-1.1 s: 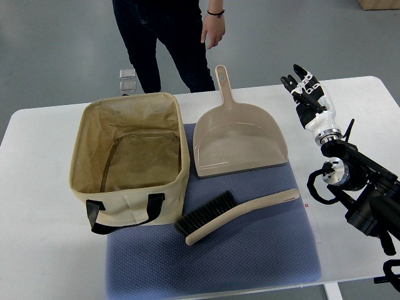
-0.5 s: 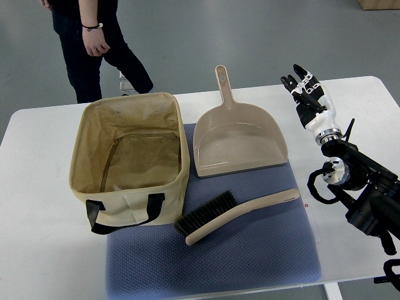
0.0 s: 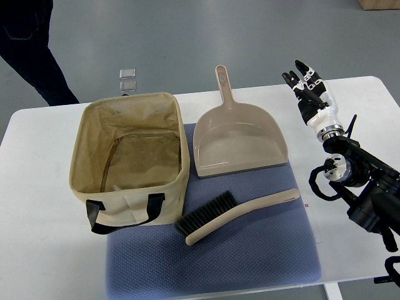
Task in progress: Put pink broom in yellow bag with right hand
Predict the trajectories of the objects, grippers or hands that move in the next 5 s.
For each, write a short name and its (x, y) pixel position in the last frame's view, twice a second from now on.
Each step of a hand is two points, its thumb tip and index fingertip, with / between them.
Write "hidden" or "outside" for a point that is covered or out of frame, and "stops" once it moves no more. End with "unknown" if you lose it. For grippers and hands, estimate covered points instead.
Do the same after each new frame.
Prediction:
black and white robot hand: (295, 90)/(283, 74) (292, 84)/(281, 69) (268, 89)/(272, 62) (265, 149)/(247, 122) (273, 196)/(245, 179) (270, 207)/(244, 190) (270, 210)/(244, 194) (266, 210)/(243, 196) (261, 211)/(239, 199) (256, 207)/(240, 201) (254, 207)/(240, 202)

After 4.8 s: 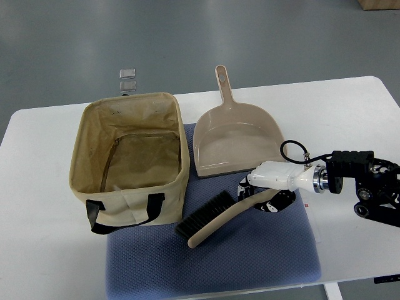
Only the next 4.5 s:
pink hand broom with black bristles: (231, 213) (230, 217) (238, 197) (250, 154) (283, 87) (224, 67) (149, 117) (130, 140) (132, 142) (133, 143)
black and white robot hand: (254, 206)/(240, 201) (253, 208)/(240, 204) (261, 182)/(248, 179) (276, 141)/(263, 136) (311, 75)/(297, 69) (252, 51)/(238, 46) (174, 100)/(161, 96) (162, 115)/(152, 110) (201, 85)/(199, 71) (240, 54)/(247, 33)

